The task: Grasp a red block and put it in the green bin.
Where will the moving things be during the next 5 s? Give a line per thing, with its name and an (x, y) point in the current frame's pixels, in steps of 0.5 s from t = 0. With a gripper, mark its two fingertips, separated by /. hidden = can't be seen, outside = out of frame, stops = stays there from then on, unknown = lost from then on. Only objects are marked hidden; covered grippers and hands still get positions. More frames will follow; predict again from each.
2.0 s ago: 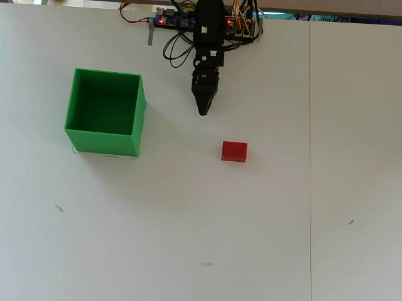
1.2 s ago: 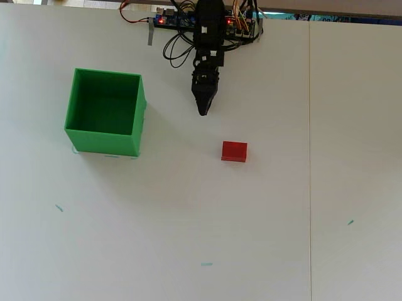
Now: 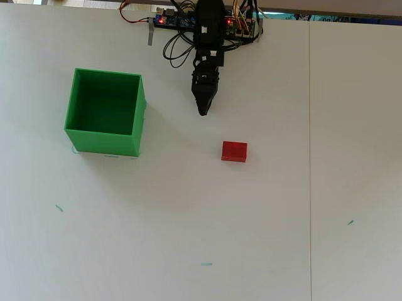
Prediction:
black gripper: (203, 115)/(203, 114) (207, 115)/(208, 114) (208, 116)/(207, 113) (221, 109)/(213, 99) (213, 111)/(209, 97) (199, 116)/(202, 101) (190, 132)/(195, 115) (217, 147)/(220, 129) (233, 156)/(234, 137) (238, 158)/(239, 139) (240, 160)/(241, 141)

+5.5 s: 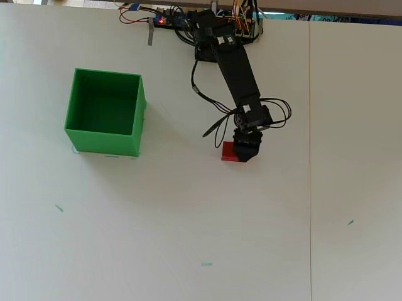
red block: (234, 152) (234, 151) (234, 150) (203, 133) (155, 94) (125, 86) (105, 78) (99, 78) (100, 101) (107, 126) (107, 127)
black gripper: (243, 162)/(244, 142) (242, 161)/(242, 144) (240, 159)/(241, 146) (209, 144)/(212, 129) (158, 101)/(166, 92) (124, 95)/(135, 85) (105, 86)/(116, 77) (98, 86)/(109, 77) (91, 88)/(107, 78) (110, 87)/(127, 79) (148, 87)/(160, 81)

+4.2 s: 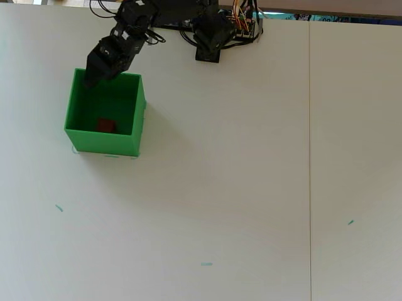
black gripper: (87, 87)/(107, 78) (125, 87)/(140, 80) (159, 88)/(169, 82) (173, 94)/(183, 87) (187, 100)/(197, 91) (188, 108)/(198, 97) (190, 112)/(199, 101) (192, 114)/(200, 105) (192, 115)/(197, 110) (196, 115)/(199, 113) (195, 115)/(199, 113)

